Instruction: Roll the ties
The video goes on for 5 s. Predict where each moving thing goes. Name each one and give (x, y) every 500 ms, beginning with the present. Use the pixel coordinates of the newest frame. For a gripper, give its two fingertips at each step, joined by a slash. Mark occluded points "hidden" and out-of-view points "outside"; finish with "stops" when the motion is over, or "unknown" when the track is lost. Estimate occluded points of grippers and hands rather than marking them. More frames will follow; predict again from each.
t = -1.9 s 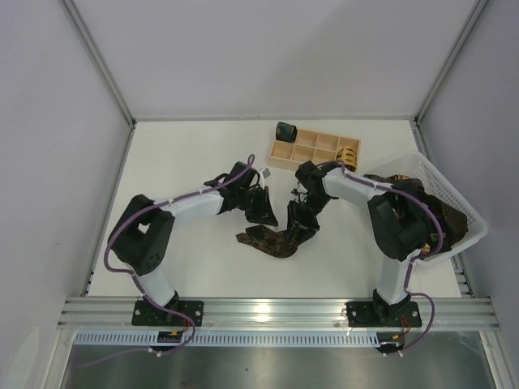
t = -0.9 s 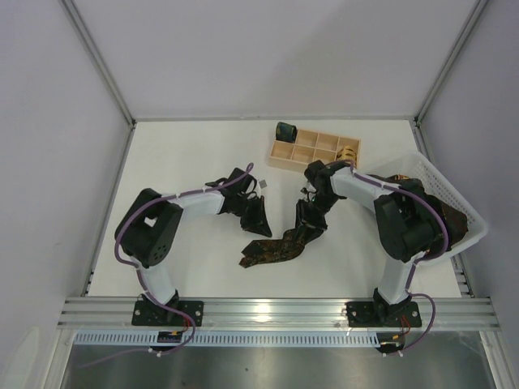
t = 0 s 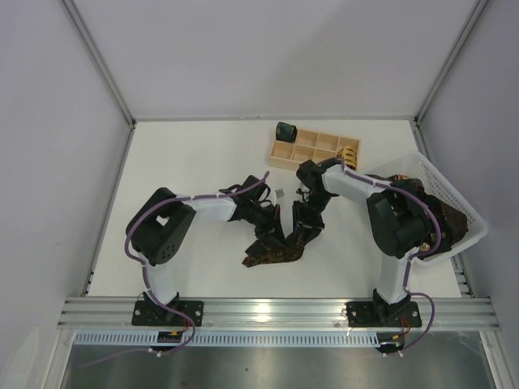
dark brown patterned tie: (280, 249) (277, 251) (276, 253) (276, 254) (274, 252) (270, 246) stops
robot's left gripper: (287, 246)/(287, 246) (286, 250)/(286, 250) (283, 250)/(283, 250) (261, 238)/(261, 238) (251, 239)/(251, 239) (249, 234)/(249, 234) (248, 231)/(248, 231) (242, 241)/(242, 241) (245, 260)/(245, 260) (248, 262)/(248, 262) (248, 252)/(248, 252)
robot's right gripper: (294, 245)/(301, 247) (287, 251)/(294, 253) (281, 256)/(288, 258) (277, 256)/(290, 260) (269, 252)/(288, 257) (263, 243)/(283, 250) (258, 234)/(278, 241) (269, 196)/(279, 200) (273, 205)/(273, 205) (272, 223)/(272, 223) (265, 237)/(265, 237)

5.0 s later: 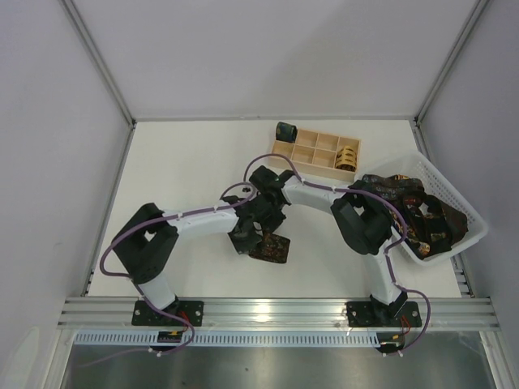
dark brown patterned tie: (268, 247) (268, 247) (268, 247) (266, 247) (264, 248) (263, 248) (262, 247) (261, 235) (289, 192) (324, 147) (325, 154)
robot's left gripper: (248, 251)/(248, 251) (246, 249)/(246, 249) (281, 240)/(281, 240) (271, 241)/(271, 241) (264, 246)/(264, 246) (260, 247)/(260, 247) (258, 246)/(258, 246) (256, 243)/(256, 243) (248, 225)/(255, 223) (250, 233)/(257, 232) (250, 237)/(257, 235)
robot's right gripper: (266, 237)/(266, 237) (275, 211)/(275, 211) (298, 204)/(312, 209) (286, 230)/(304, 239) (276, 240)/(292, 247) (264, 244)/(280, 253) (257, 244)/(271, 253) (261, 243)/(267, 246) (276, 161)/(283, 163) (323, 147)/(329, 150) (325, 158)/(331, 161)

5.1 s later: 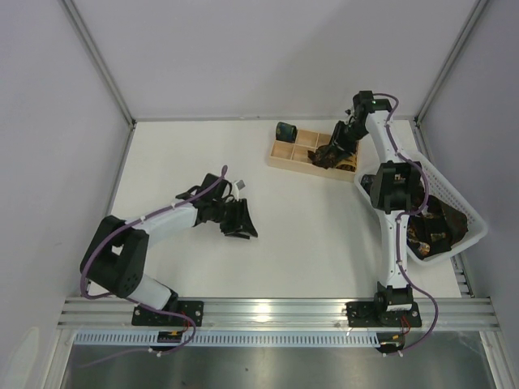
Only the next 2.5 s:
dark brown patterned tie: (326, 156) (324, 160) (321, 166) (318, 177) stops
wooden compartment box: (315, 152) (313, 155) (311, 160) (307, 172) stops
rolled dark green tie: (286, 132) (285, 133) (284, 137) (279, 149) stops
rolled yellow patterned tie: (346, 159) (344, 163) (342, 168) (341, 180) stops
robot's right gripper: (325, 158)/(330, 161) (322, 162)/(328, 165) (317, 174)/(324, 176) (316, 184)/(323, 186) (312, 183)/(321, 185) (307, 181)/(323, 185)

